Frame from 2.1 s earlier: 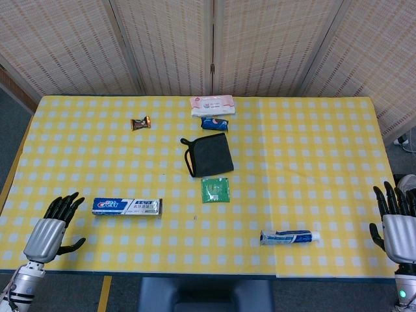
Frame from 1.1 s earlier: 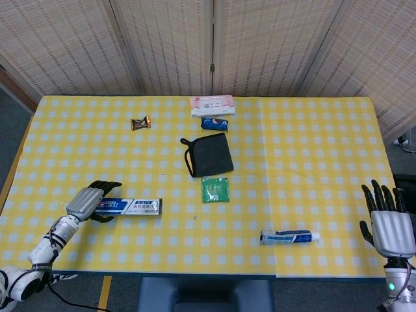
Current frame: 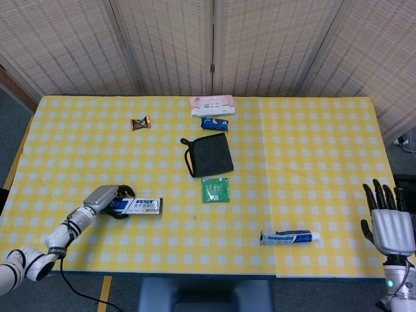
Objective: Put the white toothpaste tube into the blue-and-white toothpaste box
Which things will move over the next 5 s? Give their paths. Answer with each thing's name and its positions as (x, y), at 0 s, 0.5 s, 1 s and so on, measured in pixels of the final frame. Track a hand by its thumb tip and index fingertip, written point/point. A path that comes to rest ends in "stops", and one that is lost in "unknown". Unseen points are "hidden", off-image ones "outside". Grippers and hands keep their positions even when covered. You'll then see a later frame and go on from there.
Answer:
blue-and-white toothpaste box: (128, 206) (128, 205) (128, 207) (128, 212) (127, 212) (129, 213) (130, 216) (130, 219) (125, 219) (121, 217) (117, 216)
left robot hand: (128, 215)/(135, 196) (129, 214)/(134, 196) (128, 215)/(132, 196) (129, 220)/(132, 199) (128, 221)/(131, 200) (130, 223)/(132, 202) (131, 226)/(134, 205) (131, 229)/(133, 207) (127, 229)/(128, 208) (122, 228)/(124, 206) (118, 226)/(120, 204)
right robot hand: (363, 220)/(364, 184) (362, 220)/(363, 185) (359, 221)/(360, 186) (357, 223)/(357, 187) (355, 224)/(355, 188) (349, 223)/(346, 188) (323, 231)/(316, 203) (294, 243)/(283, 224) (294, 246)/(283, 227) (289, 244)/(278, 227) (282, 242)/(272, 228)

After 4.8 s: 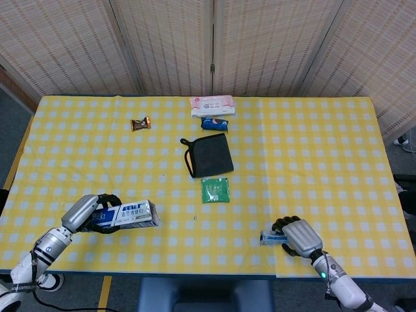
blue-and-white toothpaste box: (119, 216) (115, 214) (117, 213) (124, 210) (149, 212) (180, 217) (195, 214) (199, 211) (204, 214) (206, 214) (196, 206)
toothpaste tube: (289, 237) (288, 235) (287, 221) (288, 203) (298, 186) (299, 179) (278, 176) (258, 173) (247, 173) (237, 172) (236, 173)
left robot hand: (120, 227)/(121, 205) (116, 225)/(118, 203) (118, 224)/(118, 202) (125, 221)/(124, 199) (148, 223)/(146, 200) (178, 230)/(175, 205) (192, 228)/(189, 201) (196, 226)/(193, 198) (201, 229)/(199, 201) (203, 228)/(200, 200) (195, 220)/(190, 193)
right robot hand: (283, 244)/(273, 229) (280, 240)/(272, 226) (281, 225)/(276, 211) (285, 209)/(283, 192) (299, 190)/(295, 176) (304, 180)/(297, 168) (285, 173)/(276, 163) (266, 167)/(256, 158) (251, 167)/(242, 155) (239, 169)/(232, 150) (241, 172)/(232, 158)

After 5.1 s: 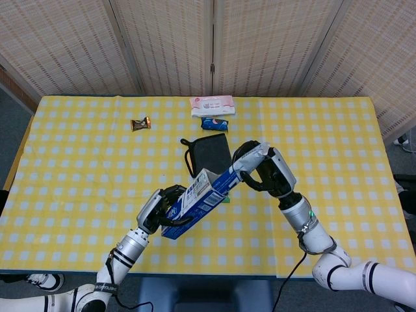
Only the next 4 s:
blue-and-white toothpaste box: (194, 204) (190, 201) (189, 201) (186, 201) (181, 201) (170, 205) (156, 212) (153, 224) (153, 227)
toothpaste tube: (236, 174) (231, 175) (218, 180) (213, 182) hidden hidden hidden hidden hidden
left robot hand: (192, 218)/(188, 191) (186, 216)/(183, 189) (186, 216)/(182, 189) (183, 215)/(180, 188) (179, 215)/(176, 188) (169, 217)/(166, 192) (156, 222)/(153, 200) (152, 235)/(151, 215) (153, 238)/(154, 205)
right robot hand: (242, 172)/(233, 161) (235, 176)/(228, 162) (225, 180)/(217, 164) (223, 184)/(209, 157) (227, 185)/(221, 133) (261, 185)/(259, 135) (317, 199)/(315, 158) (347, 219)/(347, 181) (349, 224)/(350, 187)

